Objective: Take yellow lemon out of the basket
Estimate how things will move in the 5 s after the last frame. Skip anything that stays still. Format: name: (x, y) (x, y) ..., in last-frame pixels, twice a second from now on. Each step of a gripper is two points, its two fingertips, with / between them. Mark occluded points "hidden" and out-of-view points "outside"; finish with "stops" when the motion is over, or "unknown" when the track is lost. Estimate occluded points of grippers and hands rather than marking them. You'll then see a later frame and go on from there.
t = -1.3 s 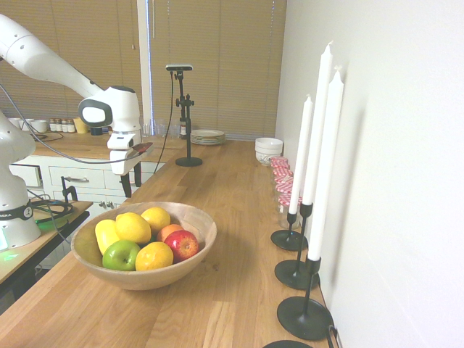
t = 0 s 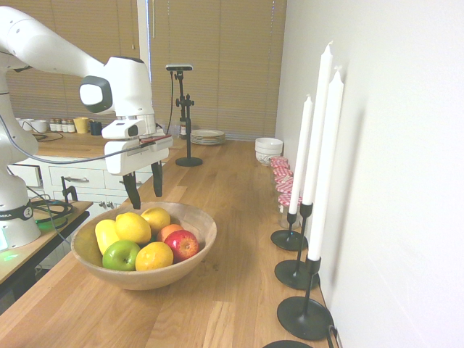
yellow lemon: (133, 228) (142, 230) (146, 231) (148, 230) (147, 230) (139, 228) (139, 228) (141, 229) (143, 229) (146, 231) (149, 233)
robot gripper: (138, 209)/(159, 196) (127, 219)/(153, 204) (130, 231)/(156, 214) (142, 240)/(168, 222) (147, 239)/(167, 224) (152, 234)/(164, 227) (151, 221)/(159, 216) (148, 205)/(154, 201) (144, 199)/(149, 194) (138, 228)/(146, 216) (140, 244)/(148, 223)

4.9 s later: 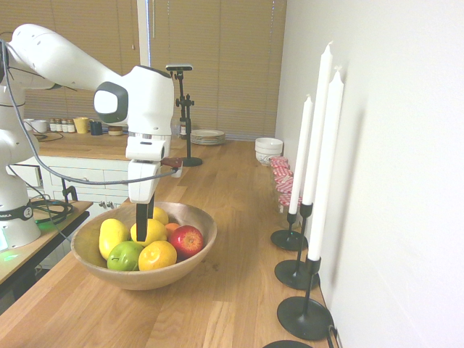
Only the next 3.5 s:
yellow lemon: (149, 233) (150, 233) (152, 233) (155, 228) (178, 192) (205, 165) (219, 179) (223, 190)
robot gripper: (141, 241)/(149, 220) (137, 249)/(146, 228) (138, 247)/(146, 231) (142, 241)/(150, 228) (165, 202)/(172, 193) (194, 173)/(200, 166) (210, 186)/(215, 181) (214, 195)/(219, 190)

